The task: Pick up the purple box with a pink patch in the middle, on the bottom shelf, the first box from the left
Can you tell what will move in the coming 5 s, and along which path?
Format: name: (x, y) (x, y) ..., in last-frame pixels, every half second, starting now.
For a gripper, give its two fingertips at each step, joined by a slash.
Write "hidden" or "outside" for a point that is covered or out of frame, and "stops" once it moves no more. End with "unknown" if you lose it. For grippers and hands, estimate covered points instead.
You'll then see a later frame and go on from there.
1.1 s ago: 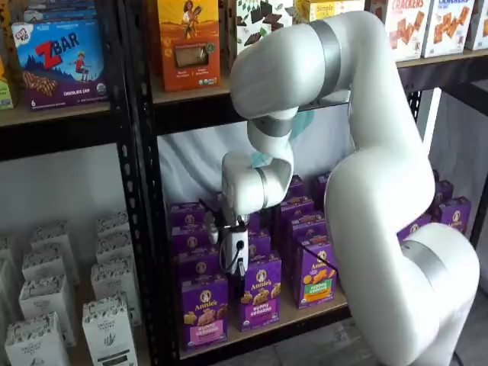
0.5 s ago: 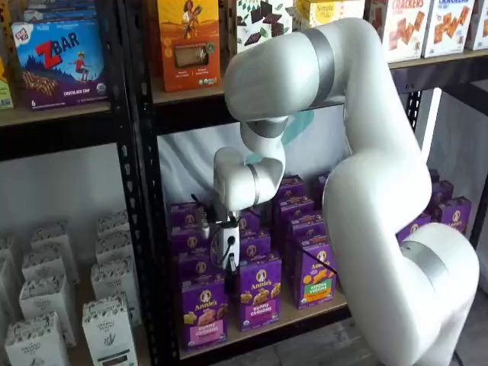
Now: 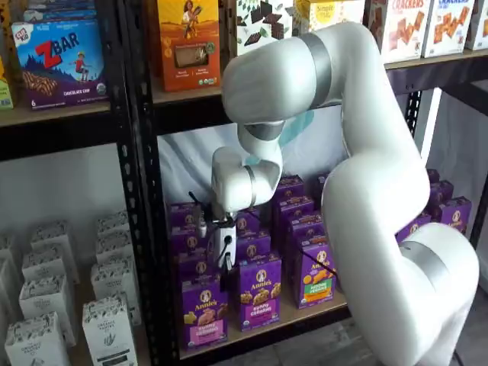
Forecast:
purple box with pink patch: (204, 313) (204, 313) (204, 313) (204, 313) (204, 313) (205, 314) (205, 317) (206, 319) (207, 321) (209, 322) (211, 324)
robot gripper: (226, 287)/(223, 274) (221, 296)/(218, 282) (219, 303)/(216, 289) (217, 309)/(214, 295) (216, 312)/(213, 299) (216, 313)/(213, 301) (216, 312)/(213, 301) (216, 311)/(213, 301) (216, 310)/(213, 301) (217, 311)/(215, 301) (220, 311)/(218, 302)

